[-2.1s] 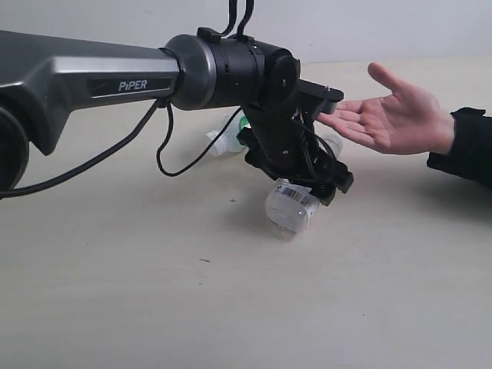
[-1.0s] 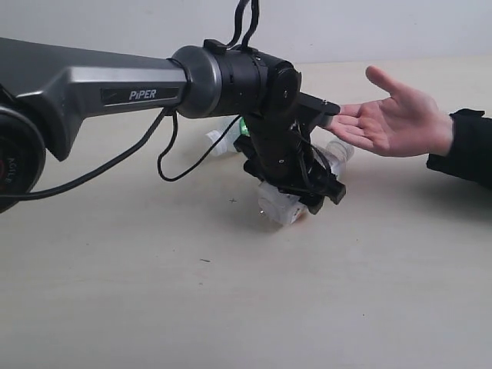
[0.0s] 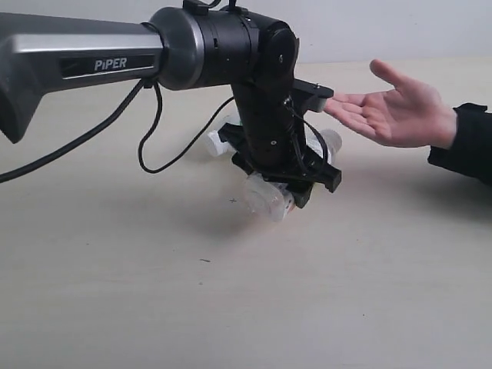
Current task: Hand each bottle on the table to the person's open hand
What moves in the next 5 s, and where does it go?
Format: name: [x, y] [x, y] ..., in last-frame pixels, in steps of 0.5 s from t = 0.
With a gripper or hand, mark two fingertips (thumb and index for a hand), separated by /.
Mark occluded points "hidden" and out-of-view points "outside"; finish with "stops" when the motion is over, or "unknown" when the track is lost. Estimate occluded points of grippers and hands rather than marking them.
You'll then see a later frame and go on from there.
clear bottle with white label: [291, 178] [280, 157] [287, 112] [392, 108] [396, 115] [402, 122] [416, 127] [413, 134] [394, 130] [407, 100] [440, 64]
person's hand: [374, 64]/[326, 96] [386, 58]/[331, 74] [373, 77]/[327, 115] [361, 104]/[306, 135] [363, 108]/[312, 138] [366, 112]/[318, 140] [368, 113]/[322, 142] [371, 107]/[326, 140] [381, 91]/[334, 125] [399, 53]/[358, 76] [415, 15]/[384, 23]
robot's left gripper: [273, 190]/[311, 212] [264, 169]/[307, 187] [270, 135]/[318, 145] [381, 144]/[439, 138] [384, 154]/[438, 138] [393, 156]/[449, 138] [408, 159]/[477, 139] [400, 159]/[480, 139] [371, 162]/[449, 147] [358, 151]/[438, 141] [314, 98]/[396, 95]

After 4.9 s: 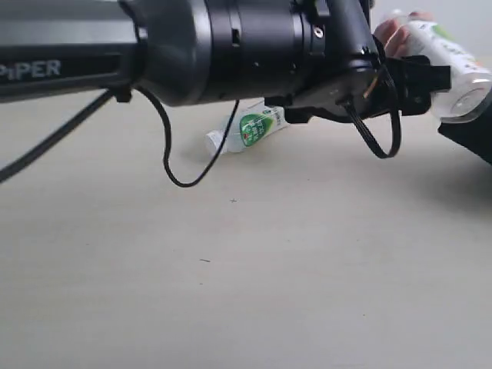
person's hand: [415, 15]/[384, 23] outside outside outside outside outside outside [422, 14]/[394, 27] [370, 65]/[316, 105] [359, 91]/[307, 126] [351, 106]/[302, 138]
robot's left gripper: [335, 113]/[418, 107] [260, 67]/[262, 67] [229, 139]/[230, 139] [178, 151]/[178, 151] [123, 201]/[123, 202] [32, 122]/[33, 123] outside outside/[0, 86] outside outside outside

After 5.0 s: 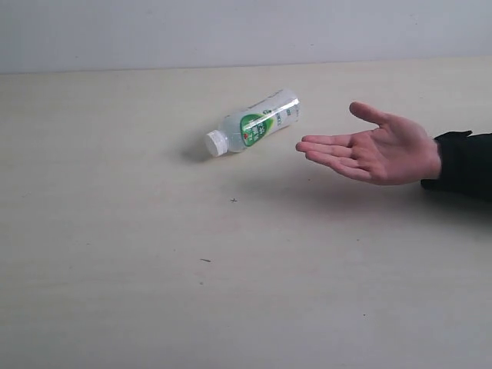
robot's left gripper: outside outside outside outside outside outside [116, 17]/[116, 17] [207, 56]/[208, 56] [243, 89]/[243, 89] [270, 89]/[272, 91] [255, 90]/[278, 112]

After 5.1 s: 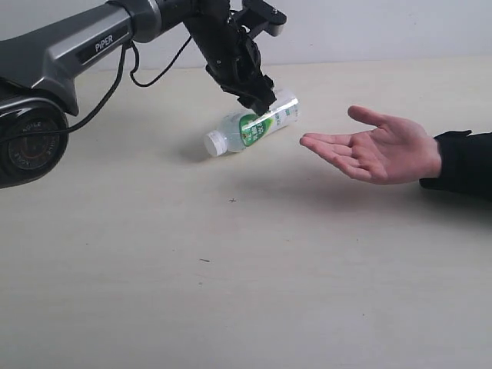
white-capped bottle with green label: [255, 124] [255, 124] [255, 124] [257, 123] [262, 63] [324, 81] [376, 90] [417, 94] [394, 93] [384, 94] [380, 112]
person's hand: [350, 111]/[304, 135] [349, 112]/[304, 136] [349, 113]/[304, 138] [349, 114]/[304, 136] [350, 113]/[304, 136] [350, 112]/[303, 135] [351, 115]/[304, 137] [352, 117]/[305, 137] [353, 118]/[306, 136] stops
robot's left gripper: [250, 94]/[273, 117] [256, 105]/[283, 134] [254, 118]/[281, 146] [253, 127]/[275, 149] [256, 64]/[279, 91] [312, 90]/[349, 110] [357, 113]/[410, 113] [412, 111]/[475, 103] [385, 105]/[445, 96] [349, 96]/[406, 82] [354, 125]/[410, 109]

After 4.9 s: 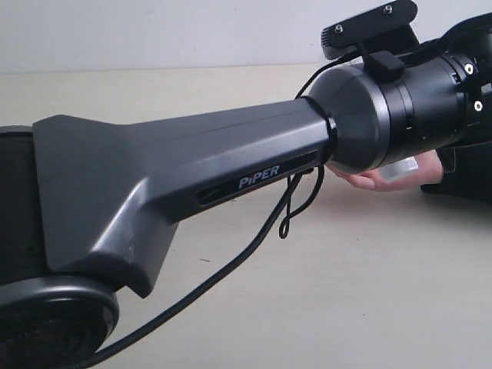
white-capped bottle with green label: [380, 111] [382, 112] [385, 113] [397, 137] [387, 160] [380, 164] [379, 163] [380, 162] [380, 163] [377, 159] [374, 155]
person's hand: [354, 121]/[309, 138] [354, 121]/[309, 140] [354, 121]/[310, 142] [358, 122]/[309, 143] [367, 123]/[307, 143] [373, 123]/[312, 139] [375, 122]/[314, 139] [376, 121]/[316, 139] [376, 121]/[319, 142] [373, 114]/[317, 141] [370, 109]/[315, 140]
robot's left gripper: [356, 125]/[411, 108] [356, 121]/[414, 112] [357, 121]/[414, 112] [390, 143]/[447, 122] [383, 182]/[430, 157] [373, 190]/[419, 163] [370, 190]/[416, 164] [374, 187]/[423, 159] [368, 165]/[428, 132] [342, 147]/[417, 104] [354, 51]/[360, 50]

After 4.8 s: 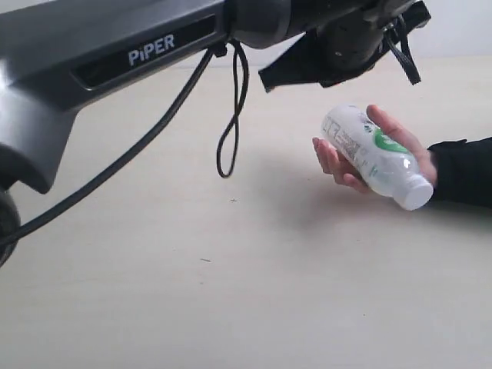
robot's left gripper: [339, 87]/[349, 83] [375, 50]/[376, 50] [338, 58]/[339, 58] [334, 85]/[335, 85] [287, 129]/[288, 129] [248, 139]/[249, 139] [246, 155]/[246, 156] [145, 131]/[145, 131] outside outside outside

